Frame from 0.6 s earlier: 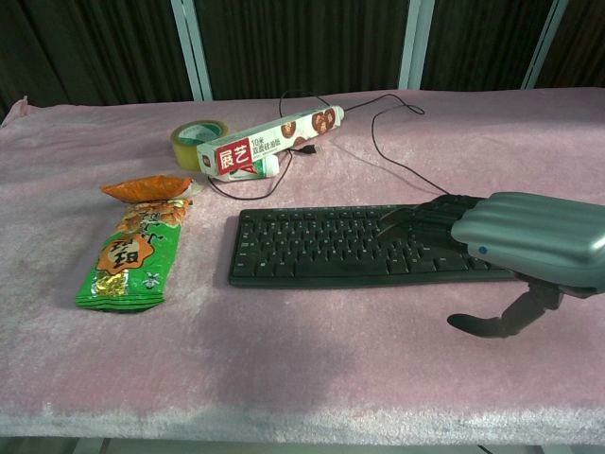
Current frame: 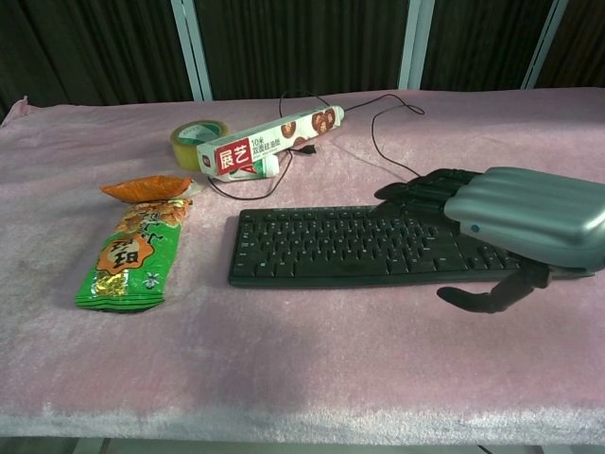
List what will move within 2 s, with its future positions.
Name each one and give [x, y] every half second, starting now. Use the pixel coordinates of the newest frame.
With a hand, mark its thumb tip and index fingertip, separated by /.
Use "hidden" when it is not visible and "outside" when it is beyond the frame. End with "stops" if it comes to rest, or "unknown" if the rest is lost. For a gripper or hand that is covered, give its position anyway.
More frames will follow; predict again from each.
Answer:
five-fingered robot hand: [440, 292]/[370, 217] [417, 251]/[355, 223] [402, 263]/[347, 250] [406, 271]/[354, 263] [410, 266]/[357, 255]

